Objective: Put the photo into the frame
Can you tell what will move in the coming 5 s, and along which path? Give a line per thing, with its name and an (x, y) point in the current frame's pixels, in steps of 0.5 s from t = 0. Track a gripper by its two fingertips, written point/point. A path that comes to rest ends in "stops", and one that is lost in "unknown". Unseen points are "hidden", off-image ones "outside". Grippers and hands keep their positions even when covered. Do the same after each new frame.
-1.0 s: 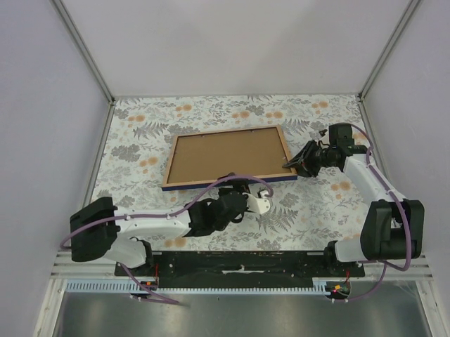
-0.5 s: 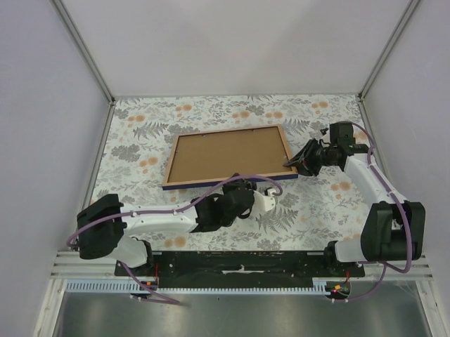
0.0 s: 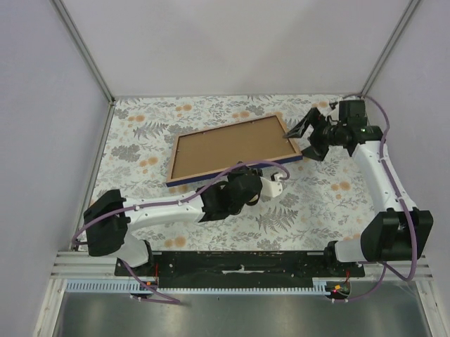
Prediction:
blue picture frame with photo: (231, 147) (233, 139) (234, 129) (226, 118) (210, 107) (194, 108) (182, 124) (188, 133) (194, 141) (207, 151) (223, 161)
robot's left gripper: (242, 165)/(243, 167) (244, 142)/(246, 145) (250, 123)/(252, 125) (242, 101)/(245, 103) (215, 84)/(219, 85) (186, 72)/(189, 72) (177, 82)/(181, 82) (165, 89)/(168, 89) (152, 103)/(155, 102) (174, 132)/(175, 131) (185, 147)/(186, 145)
robot's right gripper: (285, 135)/(299, 152) (330, 91)/(343, 110) (322, 116)/(335, 135) (313, 133)/(326, 151) (296, 142)/(311, 158) (280, 149)/(295, 162) (276, 151)/(292, 164) (274, 152)/(290, 164) (271, 152)/(287, 164) (269, 159)/(284, 170) (268, 159)/(282, 169)

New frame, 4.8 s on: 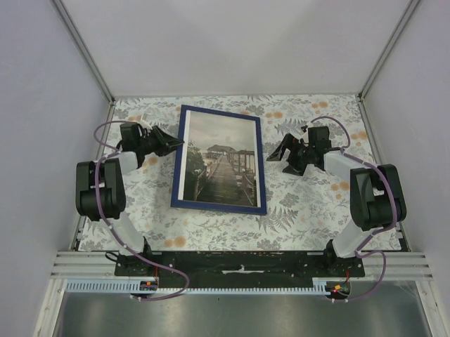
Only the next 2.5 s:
blue picture frame with photo: (220, 159) (228, 164) (231, 167) stops
robot's left gripper: (182, 144)/(183, 143) (192, 150)/(192, 149) (194, 155)/(196, 151) (188, 158)/(194, 151) (180, 159)/(190, 153) (172, 148)/(191, 144)
robot's right gripper: (268, 159)/(282, 170) (268, 160)/(282, 170) (268, 160)/(282, 170) (268, 161)/(282, 171) (268, 162)/(283, 172) (276, 150)/(293, 159)

